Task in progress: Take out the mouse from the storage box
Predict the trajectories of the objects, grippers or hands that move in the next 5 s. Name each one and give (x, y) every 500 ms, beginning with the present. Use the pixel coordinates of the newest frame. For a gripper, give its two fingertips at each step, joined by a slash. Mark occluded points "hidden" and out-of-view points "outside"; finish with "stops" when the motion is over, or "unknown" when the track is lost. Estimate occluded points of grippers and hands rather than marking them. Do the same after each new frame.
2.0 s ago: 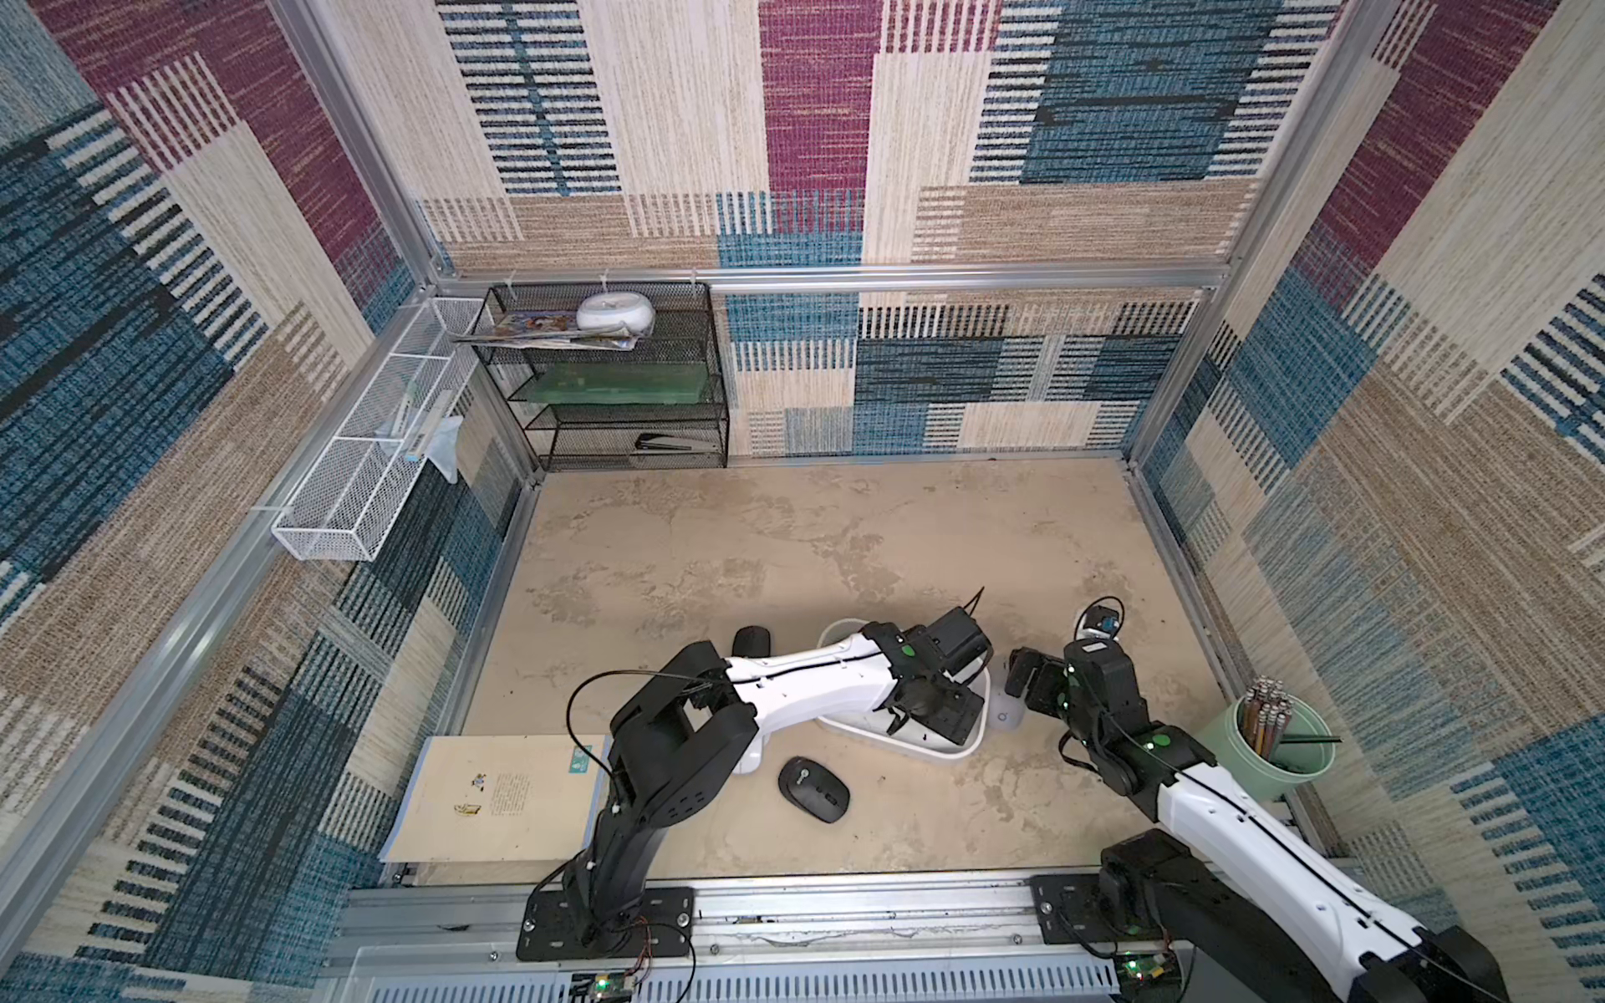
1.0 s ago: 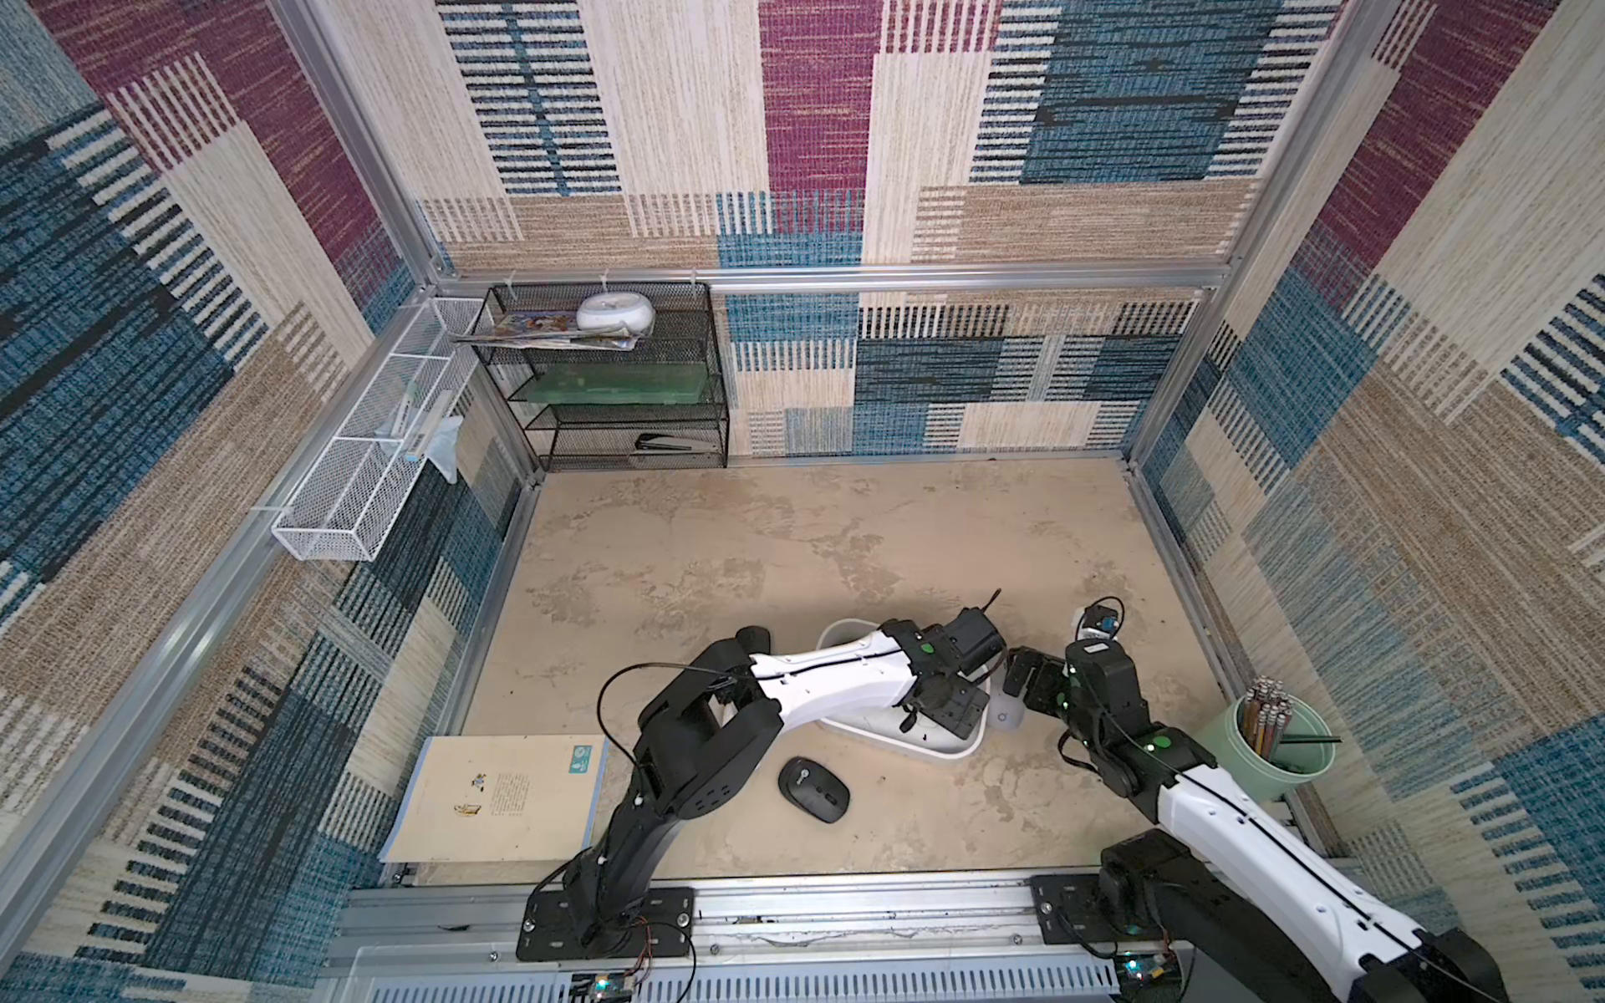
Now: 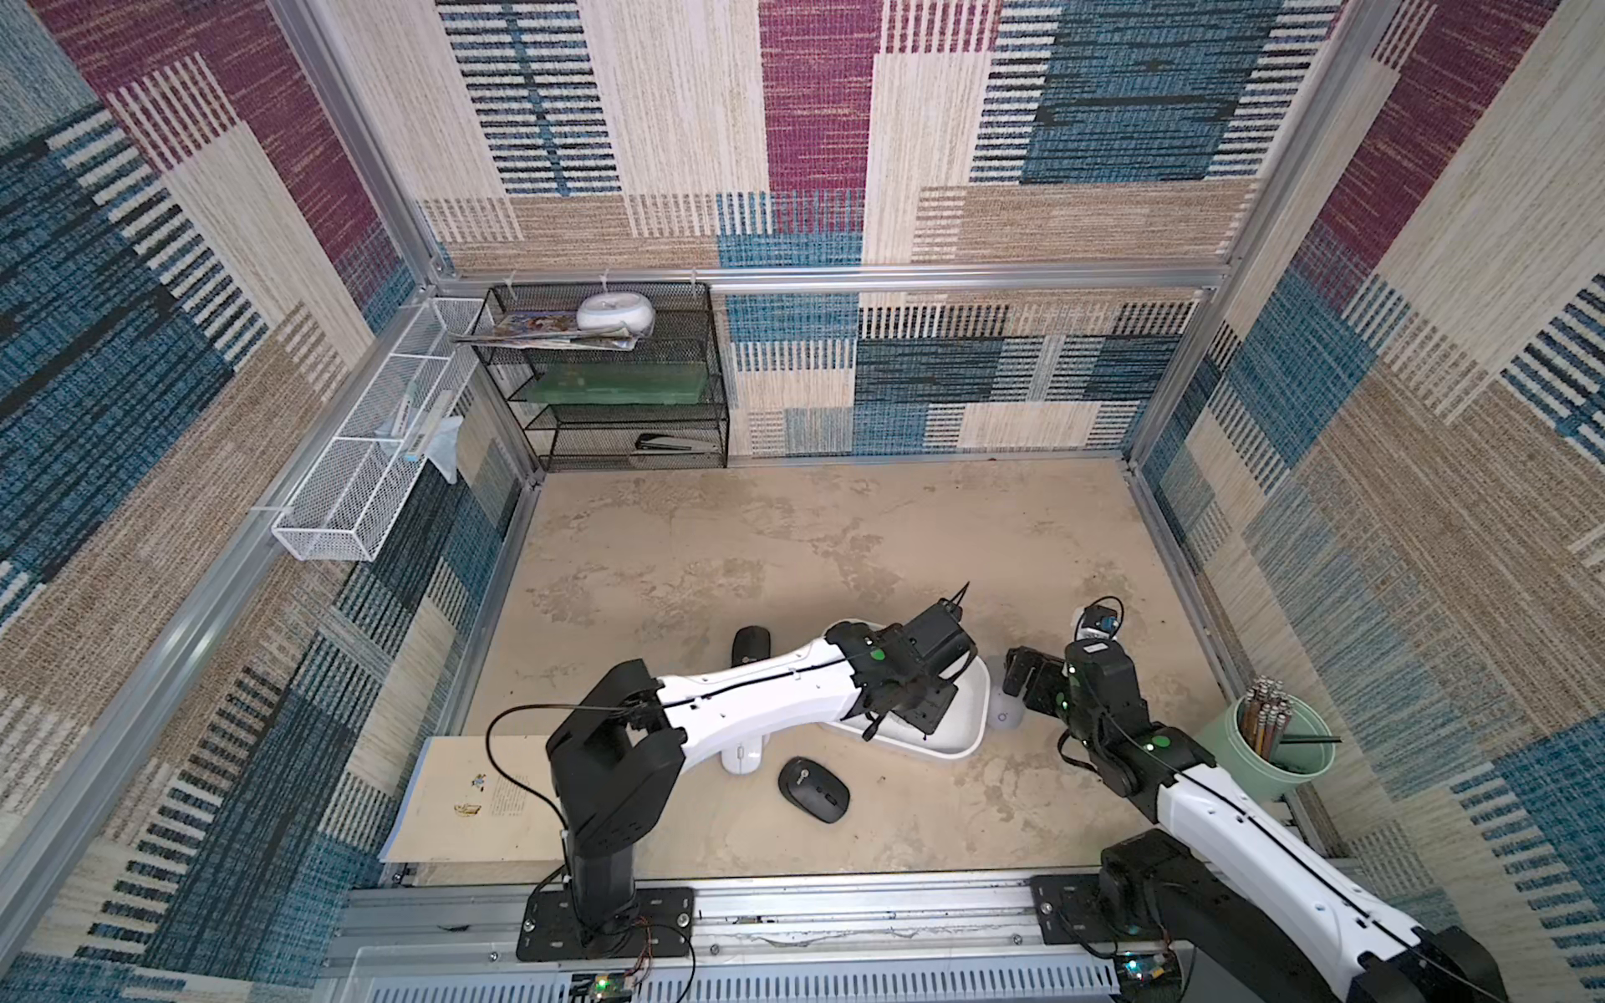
robot's left gripper: (902, 681)/(939, 705) (891, 749)/(922, 787) (898, 786)/(922, 829) (895, 772)/(928, 833) (804, 682)/(859, 714) (731, 674)/(793, 680) (713, 677)/(776, 681) stops
robot's right gripper: (1011, 653)/(1073, 673) (1010, 654)/(1072, 674) (1009, 652)/(1070, 673) (999, 653)/(1059, 668) (950, 652)/(1003, 648) (865, 677)/(911, 651) (834, 678)/(874, 647) (835, 683)/(868, 655) stops

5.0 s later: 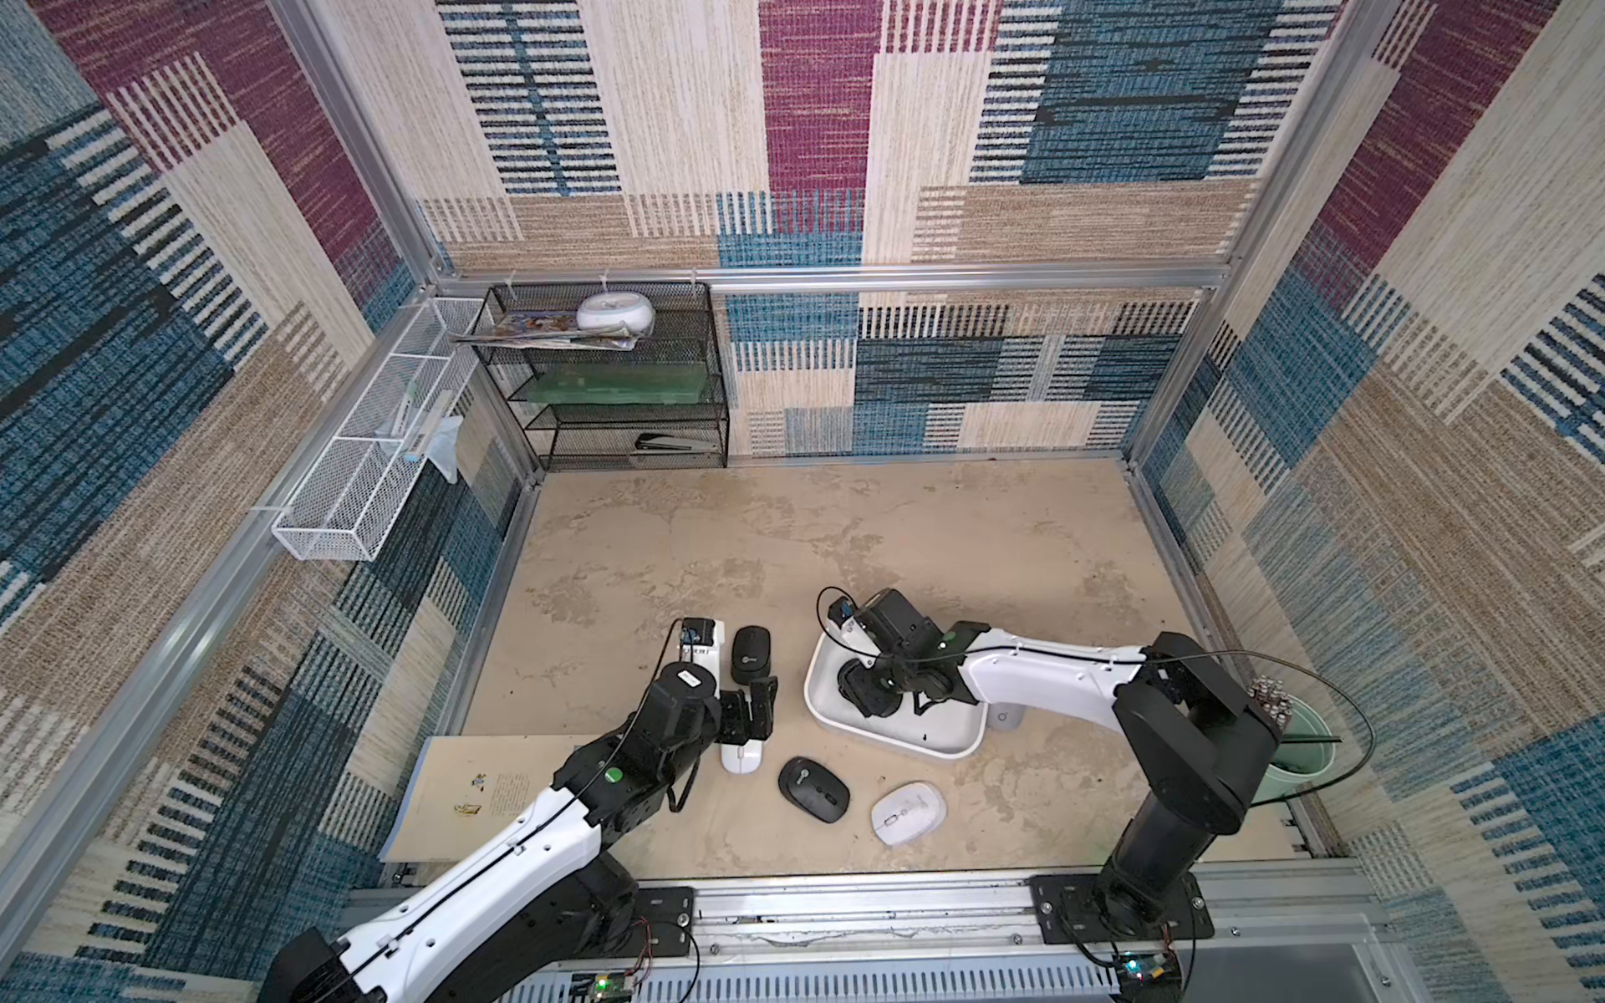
black computer mouse: (868, 682) (898, 670) (960, 709) (1002, 758) (1005, 779) stops
robot's left gripper: (711, 677)/(774, 682) (711, 677)/(774, 681) (715, 680)/(778, 684) (715, 679)/(777, 683) (715, 679)/(777, 683) (715, 679)/(777, 683) (713, 667)/(776, 670) (686, 594)/(756, 586) (624, 587)/(694, 575) (587, 607)/(653, 598) (594, 615)/(657, 606)
robot's right gripper: (843, 691)/(872, 666) (875, 671)/(911, 651) (945, 700)/(986, 697) (987, 741)/(1028, 754) (989, 762)/(1028, 781) (977, 755)/(1020, 775) (985, 720)/(1035, 743) (994, 581)/(1070, 592) (1020, 571)/(1093, 576) (1034, 591)/(1105, 594) (1040, 598)/(1109, 599)

